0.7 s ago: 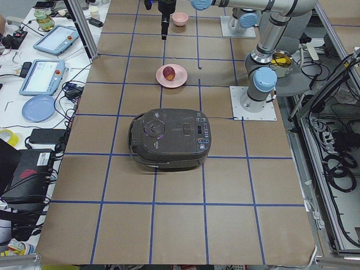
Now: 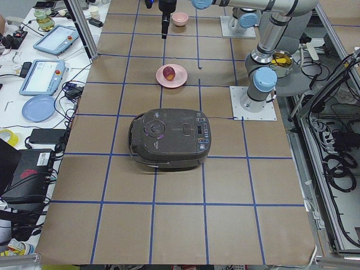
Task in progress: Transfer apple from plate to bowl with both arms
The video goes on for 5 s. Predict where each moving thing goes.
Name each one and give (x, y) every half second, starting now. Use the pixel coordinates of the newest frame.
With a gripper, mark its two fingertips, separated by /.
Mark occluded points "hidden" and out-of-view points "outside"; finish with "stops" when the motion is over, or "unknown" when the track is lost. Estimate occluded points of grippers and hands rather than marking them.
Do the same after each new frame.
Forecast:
left gripper: (164, 39)/(164, 34) (163, 39)/(164, 35) (162, 40)/(163, 35) (162, 40)/(163, 35) (162, 42)/(163, 37) (164, 49)/(165, 44) (166, 59)/(167, 54) (168, 66)/(168, 60) (170, 71)/(170, 66) (171, 75)/(171, 70) (168, 74)/(168, 69)
right gripper: outside outside outside outside outside outside outside outside (178, 11)/(178, 8) (181, 18)/(181, 15) (177, 20)/(177, 17)

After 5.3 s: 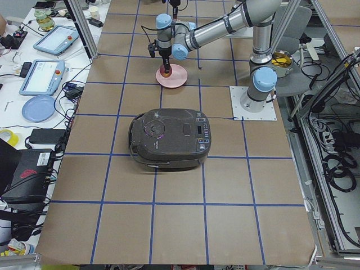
red apple: (165, 71) (167, 61) (169, 51) (170, 41) (174, 34) (175, 36) (176, 38) stops
left gripper: (167, 73)/(167, 68) (168, 63)/(168, 58) (169, 53)/(169, 48) (171, 43)/(171, 38) (175, 36)/(175, 31) (176, 37)/(176, 32) (177, 38)/(177, 33) (173, 40)/(173, 35) (167, 43)/(167, 38) (162, 46)/(163, 41) (163, 45)/(164, 40)

